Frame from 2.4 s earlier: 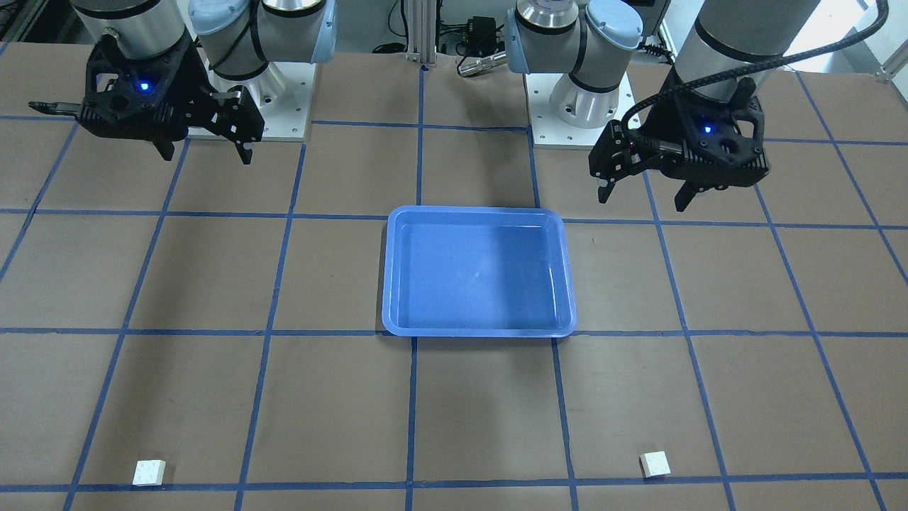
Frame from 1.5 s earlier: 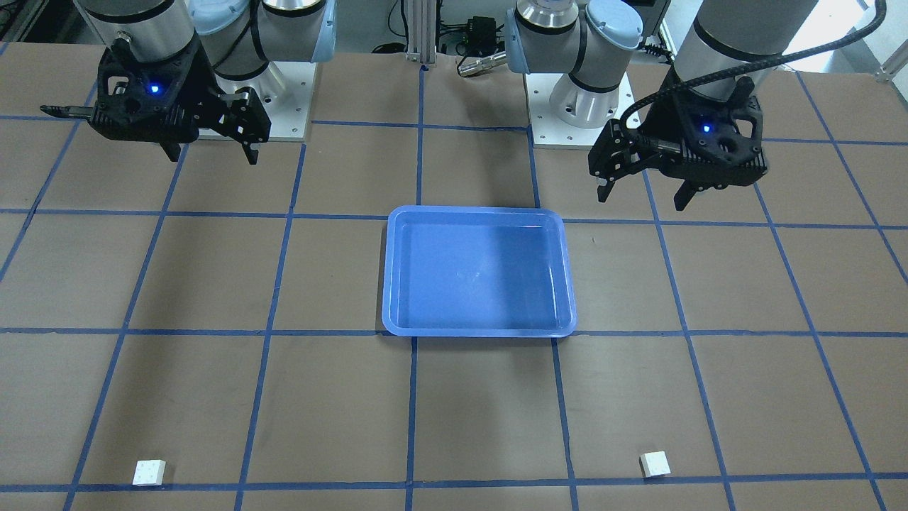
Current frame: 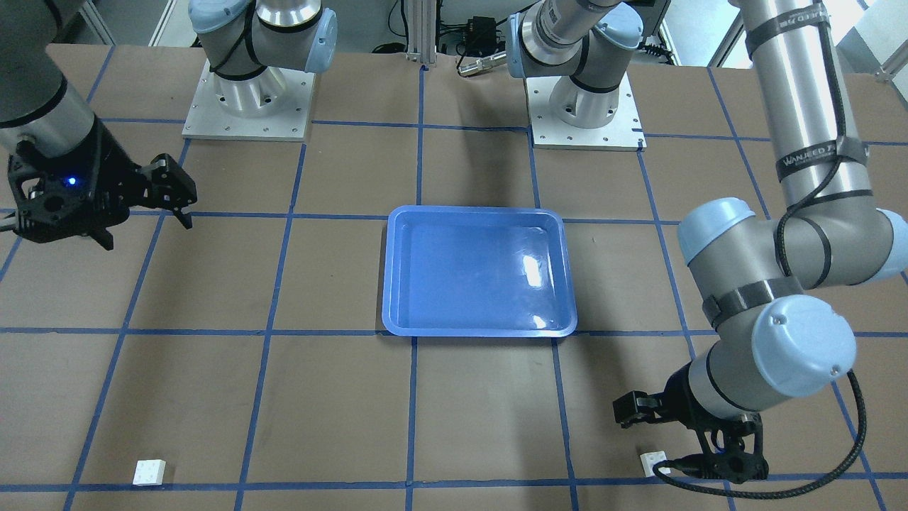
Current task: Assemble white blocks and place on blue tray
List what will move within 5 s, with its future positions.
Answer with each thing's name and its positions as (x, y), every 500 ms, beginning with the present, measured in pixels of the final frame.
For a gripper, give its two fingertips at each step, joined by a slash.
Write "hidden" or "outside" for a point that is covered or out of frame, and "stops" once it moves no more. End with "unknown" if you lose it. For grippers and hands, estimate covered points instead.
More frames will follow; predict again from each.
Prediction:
white block: (654, 464) (654, 464) (654, 464) (648, 455) (622, 415) (595, 375) (567, 340) (536, 314) (506, 287) (495, 279) (486, 272)
robot's left gripper: (684, 419)/(625, 419) (698, 449)/(643, 451) (690, 457)/(638, 460) (676, 459)/(642, 461) (662, 452)/(642, 454) (606, 393)/(586, 392) (574, 325)/(553, 324) (532, 280)/(513, 280) (512, 282)/(494, 283) (497, 277)/(480, 278) (488, 268)/(471, 269)
robot's right gripper: (186, 226)/(114, 245) (134, 292)/(65, 333) (116, 343)/(63, 402) (127, 357)/(85, 418) (132, 381)/(98, 444) (118, 405)/(92, 467) (127, 429)/(102, 495) (128, 439)/(105, 504) (134, 437)/(116, 501) (140, 437)/(125, 500) (149, 439)/(136, 498)

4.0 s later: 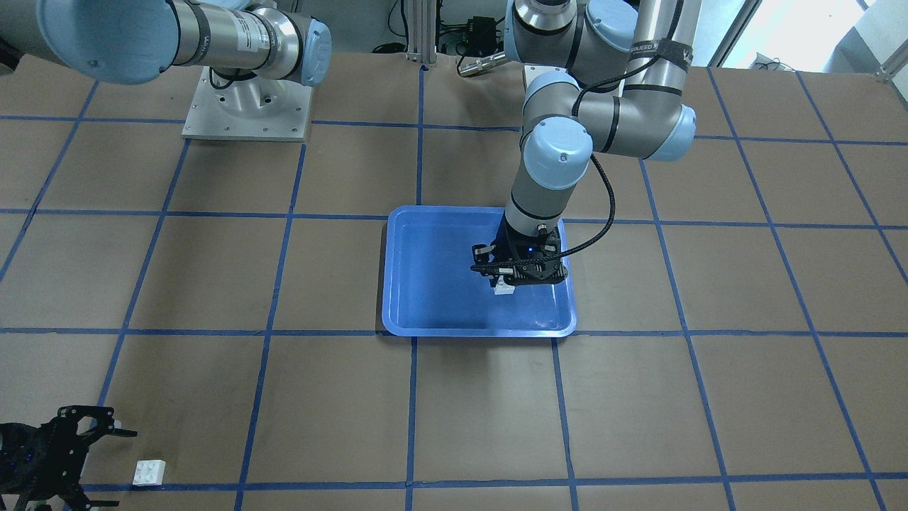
white block: (149, 473) (149, 473) (149, 473) (150, 470) (156, 460) (172, 441) (216, 399) (272, 348) (320, 314) (358, 297) (397, 279)
white block: (504, 285) (495, 278) (486, 272) (482, 269) (481, 270) (476, 270) stops
robot's left gripper: (511, 282)/(493, 283) (496, 276)/(478, 277) (488, 268)/(471, 268) (490, 264)/(473, 265) (491, 267)/(474, 268) (501, 266)/(471, 268) (509, 264)/(464, 266) (513, 265)/(467, 267) (520, 267)/(474, 268) (536, 271)/(490, 272) (526, 264)/(489, 265)
robot's right gripper: (134, 437)/(116, 501) (141, 437)/(126, 500) (149, 439)/(137, 498) (152, 449)/(144, 489) (154, 457)/(149, 482) (165, 436)/(160, 462) (222, 379)/(219, 404) (275, 330)/(273, 353) (322, 302)/(319, 323) (373, 285)/(370, 303) (410, 267)/(409, 283)

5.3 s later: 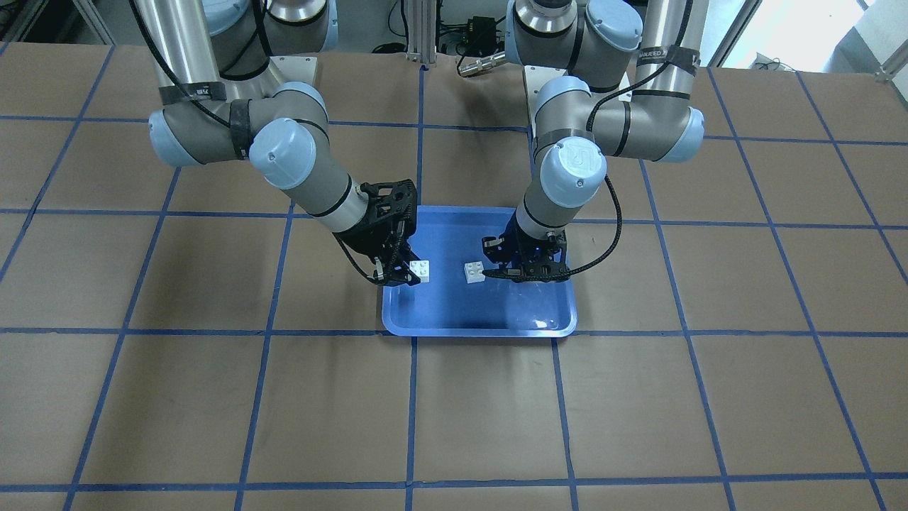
white block: (418, 270) (429, 272) (437, 274) (442, 273) (447, 273) (450, 277) (451, 276) (454, 273) (457, 270) stops
robot's left gripper: (514, 265)/(498, 266) (501, 267)/(500, 267) (493, 266)/(493, 266) (489, 264)/(488, 264) (488, 264)/(487, 264) (488, 270)/(487, 270) stops
robot's right gripper: (417, 264)/(416, 280) (429, 261)/(430, 277) (434, 269)/(435, 284) (443, 265)/(444, 281) (444, 266)/(445, 281) (447, 269)/(447, 285) (448, 269)/(448, 285) (453, 264)/(453, 280) (454, 264)/(454, 280) (457, 262)/(457, 279) (457, 250)/(454, 285)

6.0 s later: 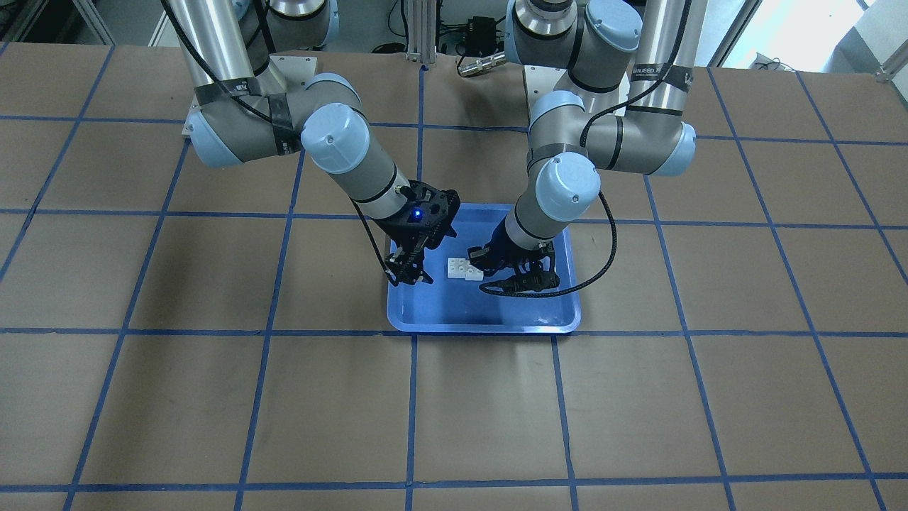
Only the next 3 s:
robot's left gripper: (487, 271)/(487, 271) (487, 271)/(486, 271) (489, 275)/(489, 275) (514, 276)/(514, 276) (562, 266)/(560, 266) (612, 238)/(593, 236) (653, 209)/(585, 205)
robot's right gripper: (450, 236)/(428, 278) (402, 234)/(359, 270) (312, 243)/(250, 260) (259, 205)/(192, 210) (251, 178)/(184, 177) (250, 176)/(183, 174) (250, 173)/(182, 170)

